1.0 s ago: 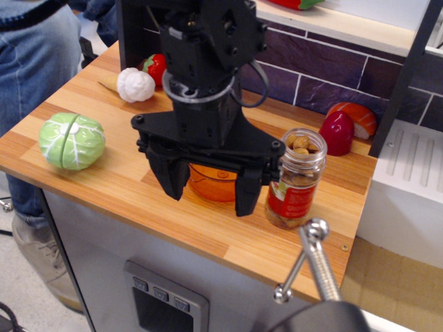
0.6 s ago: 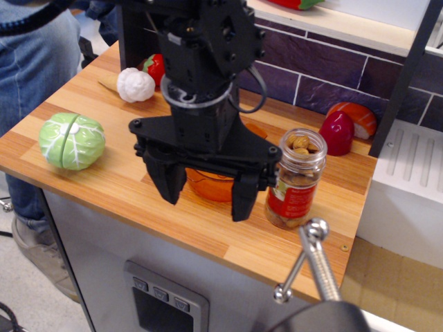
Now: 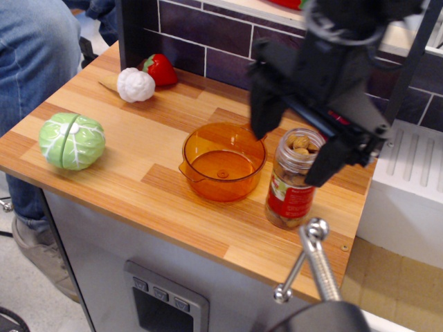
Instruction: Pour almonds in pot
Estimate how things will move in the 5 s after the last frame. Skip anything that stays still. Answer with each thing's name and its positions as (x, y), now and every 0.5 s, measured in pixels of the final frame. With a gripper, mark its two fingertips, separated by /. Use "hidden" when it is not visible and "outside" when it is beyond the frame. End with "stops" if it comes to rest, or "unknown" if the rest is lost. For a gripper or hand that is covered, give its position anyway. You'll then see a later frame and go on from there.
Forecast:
clear almond jar with red label: (295, 180) (295, 180) (295, 180) (294, 179) (287, 183) (278, 181) (296, 163) (288, 141) (284, 116) (285, 134) (289, 130)
black two-finger gripper: (259, 137)/(312, 185) (335, 129)/(354, 181) (347, 146)/(352, 192) (317, 145)/(315, 187) (282, 165)/(276, 205) (272, 173)/(266, 206) (297, 160)/(298, 191) (298, 132)/(296, 160) (291, 103)/(291, 127) (294, 120)/(294, 146) (299, 118)/(300, 142)

